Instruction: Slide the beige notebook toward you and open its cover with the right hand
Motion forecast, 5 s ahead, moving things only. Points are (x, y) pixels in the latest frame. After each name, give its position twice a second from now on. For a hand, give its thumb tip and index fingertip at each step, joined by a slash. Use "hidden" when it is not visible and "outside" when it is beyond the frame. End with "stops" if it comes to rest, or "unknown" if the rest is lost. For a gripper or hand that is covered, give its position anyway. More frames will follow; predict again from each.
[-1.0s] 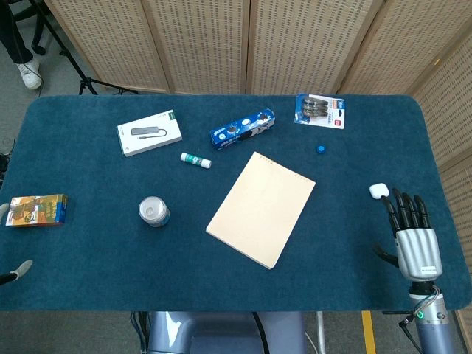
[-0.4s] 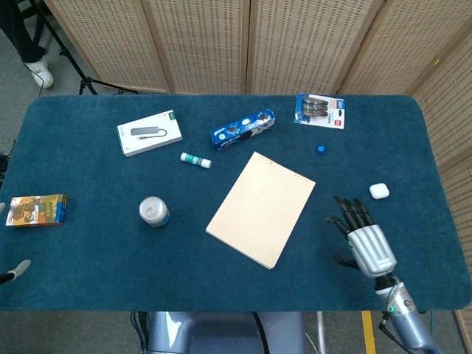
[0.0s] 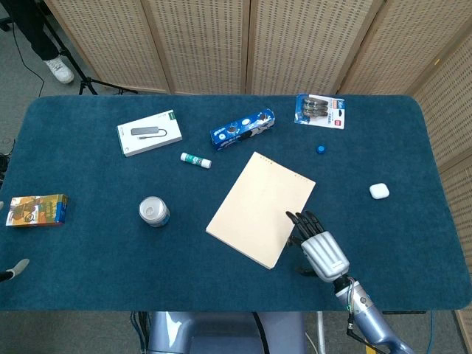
beige spiral notebook: (261, 209) (261, 209) (261, 209) (261, 208) (261, 205) (261, 201) (261, 198) (260, 196) (260, 194) (260, 195) (263, 210)
right robot hand: (296, 270)/(288, 245) (281, 271)/(276, 253) (274, 271)/(271, 257) (269, 269)/(265, 257) (268, 263)/(263, 250) (270, 255)/(264, 239) (270, 249)/(261, 227) (268, 245)/(259, 224) (264, 239)/(258, 224) (264, 237)/(260, 226) (272, 250)/(267, 241)

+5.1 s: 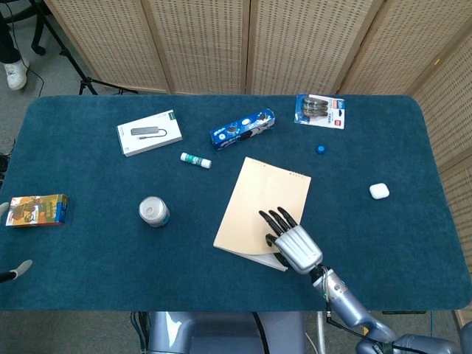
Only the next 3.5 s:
beige spiral notebook: (264, 213) (272, 237) (283, 260) (287, 277) (282, 281) (283, 268) (291, 243) (292, 238)
right robot hand: (274, 254)/(269, 244) (290, 278)/(284, 268) (307, 304)/(299, 294) (307, 319)/(299, 310) (291, 289)/(286, 280) (298, 224)/(297, 213) (330, 167)/(340, 156) (323, 169)/(343, 130)

